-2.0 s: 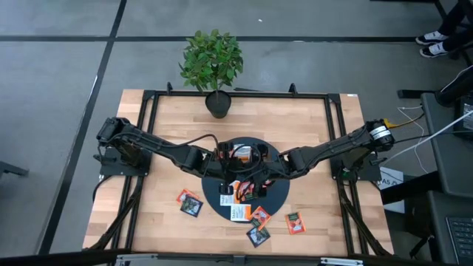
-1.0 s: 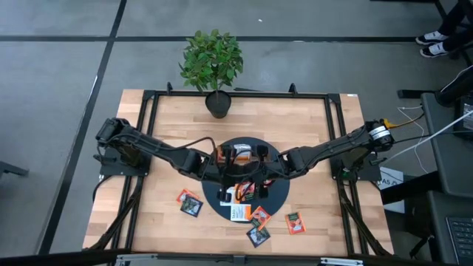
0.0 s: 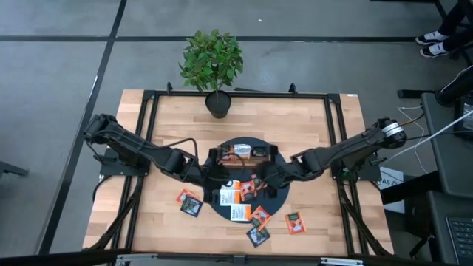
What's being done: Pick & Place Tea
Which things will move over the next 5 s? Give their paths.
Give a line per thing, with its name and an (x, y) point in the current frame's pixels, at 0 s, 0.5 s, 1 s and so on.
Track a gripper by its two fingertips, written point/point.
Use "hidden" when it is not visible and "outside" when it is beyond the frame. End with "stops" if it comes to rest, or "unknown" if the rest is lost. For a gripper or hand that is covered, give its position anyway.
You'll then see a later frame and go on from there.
black tea packet: (235, 178) (239, 174) (245, 170) (246, 165) (247, 159) (248, 155) (251, 154) (253, 152) (254, 151) (255, 152) (252, 155)
robot's left gripper: (231, 175)/(230, 179) (231, 176)/(231, 179) (238, 166)/(238, 170) (240, 159)/(240, 169) (244, 157)/(244, 167) (247, 152)/(247, 161) (248, 151)/(248, 161) (249, 147)/(249, 153) (249, 149)/(249, 149) (250, 150)/(250, 151) (244, 153)/(244, 153)
robot's right gripper: (253, 171)/(253, 171) (259, 173)/(259, 173) (261, 172)/(261, 172) (264, 164)/(264, 164) (261, 162)/(261, 162) (259, 159)/(259, 159) (258, 154)/(258, 154) (257, 151)/(257, 151) (256, 152)/(256, 151) (256, 155)/(256, 148) (257, 158)/(258, 143)

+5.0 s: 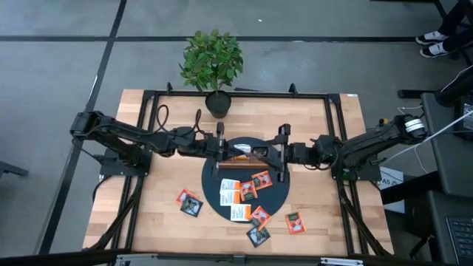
black tea packet: (252, 155) (252, 158) (251, 160) (252, 160) (252, 160) (253, 161) (255, 160) (261, 158) (262, 154) stops
robot's left gripper: (244, 153)/(244, 153) (242, 154)/(242, 154) (243, 158)/(243, 158) (245, 159)/(245, 159) (245, 159)/(245, 159) (246, 157)/(245, 162) (235, 155)/(234, 165) (219, 151)/(219, 155) stops
robot's right gripper: (257, 158)/(258, 143) (256, 164)/(255, 151) (256, 164)/(256, 153) (256, 161)/(256, 155) (256, 158)/(256, 158) (256, 159)/(256, 159) (258, 158)/(258, 158) (264, 158)/(264, 158) (270, 153)/(270, 153) (267, 151)/(267, 151) (262, 151)/(262, 151)

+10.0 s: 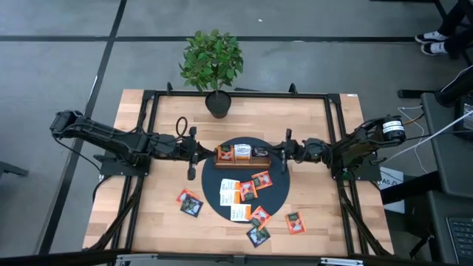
robot's left gripper: (216, 154)/(216, 154) (217, 154)/(217, 154) (217, 154)/(217, 154) (217, 154)/(217, 154) (217, 154)/(217, 154) (217, 154)/(217, 154) (217, 154)/(217, 155) (216, 157)/(216, 158) (213, 168)/(213, 168) (210, 176)/(210, 176) (209, 177)/(209, 177)
robot's right gripper: (265, 149)/(265, 149) (263, 150)/(263, 150) (263, 151)/(263, 151) (260, 152)/(260, 152) (260, 153)/(260, 150) (261, 151)/(262, 144) (265, 154)/(265, 151) (263, 168)/(263, 168) (267, 179)/(267, 179) (270, 193)/(270, 193) (269, 196)/(269, 195)

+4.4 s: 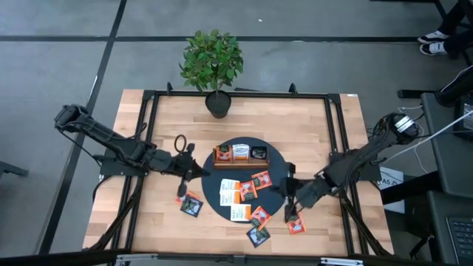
robot's left gripper: (210, 175)/(210, 175) (209, 177)/(209, 177) (209, 177)/(209, 177) (209, 177)/(209, 177) (213, 176)/(213, 179) (219, 186)/(222, 191) (221, 186)/(225, 190) (223, 186)/(227, 190) (224, 186)/(228, 190) (224, 188)/(226, 193) (223, 190)/(225, 195)

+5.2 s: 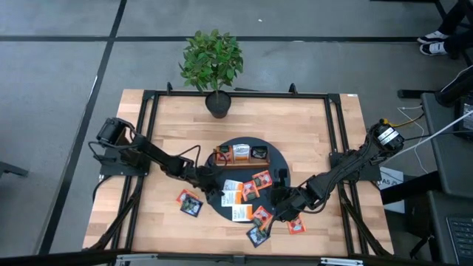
robot's right gripper: (265, 194)/(265, 190) (265, 194)/(265, 190) (265, 194)/(265, 190) (264, 195)/(264, 190) (264, 195)/(264, 190) (251, 201)/(251, 200) (243, 202)/(243, 202) stops

